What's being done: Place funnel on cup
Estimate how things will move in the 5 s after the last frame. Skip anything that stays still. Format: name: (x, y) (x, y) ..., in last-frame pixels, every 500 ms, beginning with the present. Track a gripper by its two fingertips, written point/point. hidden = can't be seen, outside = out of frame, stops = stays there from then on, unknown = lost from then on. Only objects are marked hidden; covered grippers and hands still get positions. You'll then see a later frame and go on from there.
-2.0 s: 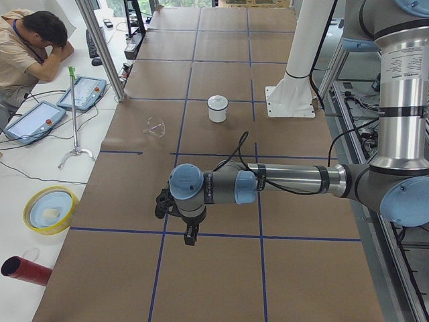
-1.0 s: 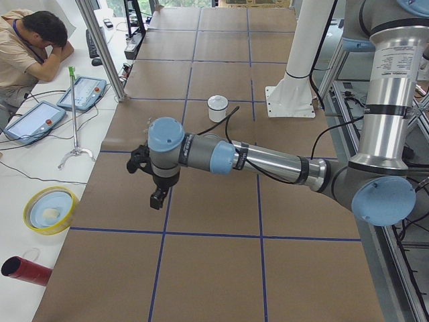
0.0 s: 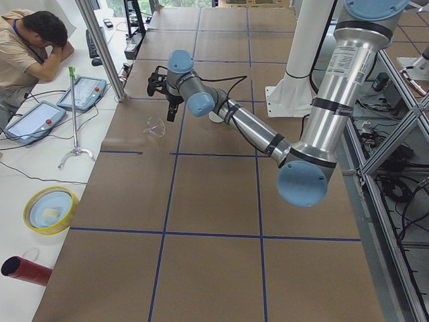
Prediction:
white round lid: hidden hidden hidden (217, 102) (217, 102) (217, 102) (217, 101) (217, 99) (215, 103) (210, 114) (202, 133)
robot's left gripper: (171, 120)/(176, 103) (200, 103)/(198, 90) (214, 100)/(211, 88) (217, 101)/(213, 91) (218, 103)/(214, 92) (218, 103)/(215, 95) (218, 101)/(217, 97) (217, 95)/(216, 90) (214, 99)/(213, 94) (210, 114)/(211, 109) (201, 133)/(201, 128)

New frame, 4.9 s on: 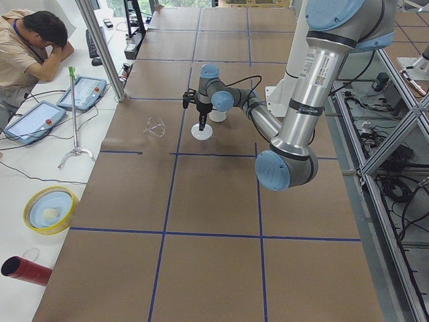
clear funnel: (155, 127) (155, 127) (155, 127) (155, 127) (155, 127) (155, 127) (155, 127) (155, 127) (154, 127) (152, 122) (150, 117)
robot's left gripper: (202, 130)/(202, 125) (202, 138)/(202, 133) (202, 138)/(203, 133) (202, 126)/(201, 113) (190, 111)/(181, 96) (180, 115)/(168, 102) (162, 123)/(149, 111) (154, 126)/(141, 115) (151, 124)/(142, 115) (146, 119)/(145, 118) (146, 108)/(145, 108)

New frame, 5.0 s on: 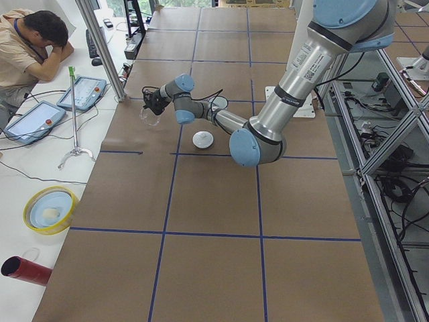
clear funnel: (149, 117) (167, 102) (185, 88) (201, 78) (208, 85) (216, 92) (218, 96) (218, 100) stops
robot's left gripper: (146, 107)/(146, 106) (163, 82)/(162, 81) (188, 67)/(187, 66) (211, 74)/(210, 74) (211, 78)/(211, 78) (213, 84)/(213, 84) (215, 92)/(214, 92) (215, 95)/(214, 94) (214, 96)/(214, 96) (215, 97)/(212, 94) (208, 91)/(206, 81)

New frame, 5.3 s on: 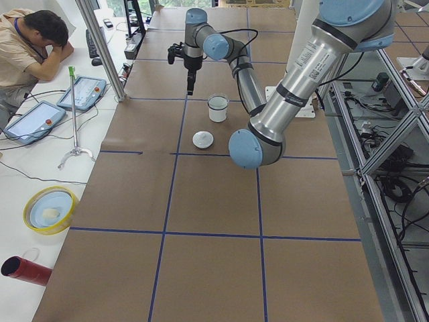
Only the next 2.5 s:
robot's left gripper: (191, 95)/(193, 83) (162, 141)/(172, 126) (178, 226)/(187, 201) (192, 248)/(196, 221) stops

